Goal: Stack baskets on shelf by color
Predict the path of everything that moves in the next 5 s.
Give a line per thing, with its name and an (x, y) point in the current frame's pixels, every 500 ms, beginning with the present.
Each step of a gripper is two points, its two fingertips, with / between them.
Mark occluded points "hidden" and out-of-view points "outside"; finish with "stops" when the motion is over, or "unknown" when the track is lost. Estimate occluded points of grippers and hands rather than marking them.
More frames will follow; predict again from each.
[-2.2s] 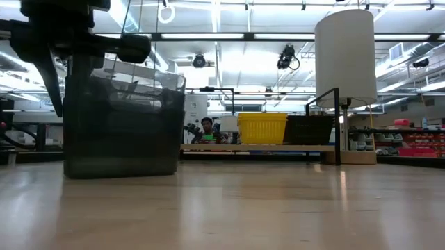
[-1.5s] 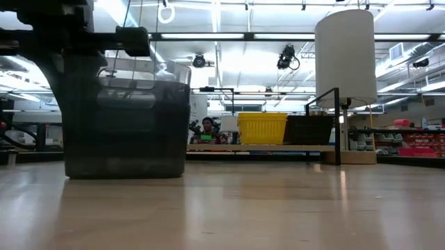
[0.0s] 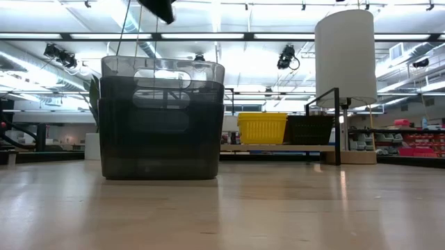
stack of translucent gray baskets: (162, 119) (162, 119) (162, 119) (162, 119) (160, 119) (167, 107) (181, 90) (200, 80) (204, 92) (206, 101) (207, 108)
left gripper: (169, 24)/(173, 21) (167, 53)/(171, 47) (165, 83)/(170, 74) (154, 104)/(160, 97) (144, 121)/(149, 117) (151, 104)/(155, 101) (165, 80)/(169, 77) (187, 73)/(190, 71) (194, 89)/(196, 86) (197, 100)/(199, 98) (199, 109)/(201, 107)

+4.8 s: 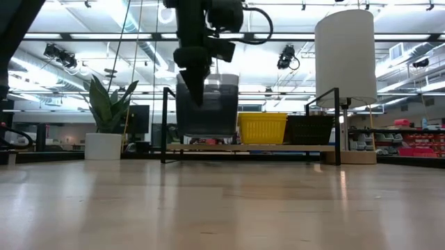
stack of translucent gray baskets: (207, 106) (207, 111) (206, 116) stops
left gripper: (198, 107)/(200, 105) (200, 111)/(202, 109) (200, 112)/(202, 110) (193, 113)/(196, 111) (191, 112)/(194, 109) (193, 106)/(195, 103) (209, 58)/(211, 54) (209, 19)/(211, 16) (176, 27)/(178, 23) (143, 35)/(144, 30) (118, 33)/(119, 30)
right gripper: outside outside outside outside outside outside outside (329, 13)/(331, 7) (338, 23)/(341, 15) (347, 33)/(351, 22) (348, 35)/(351, 26)

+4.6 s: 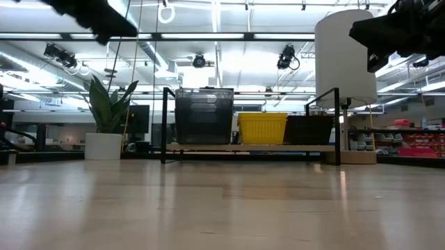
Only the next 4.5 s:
left gripper: (136, 36)/(138, 31) (114, 33)/(115, 29) (115, 59)/(116, 56) (119, 58)/(119, 54) stops
right gripper: (349, 35)/(353, 24) (348, 35)/(350, 27) (344, 37)/(346, 30) (345, 31)/(347, 25) stops

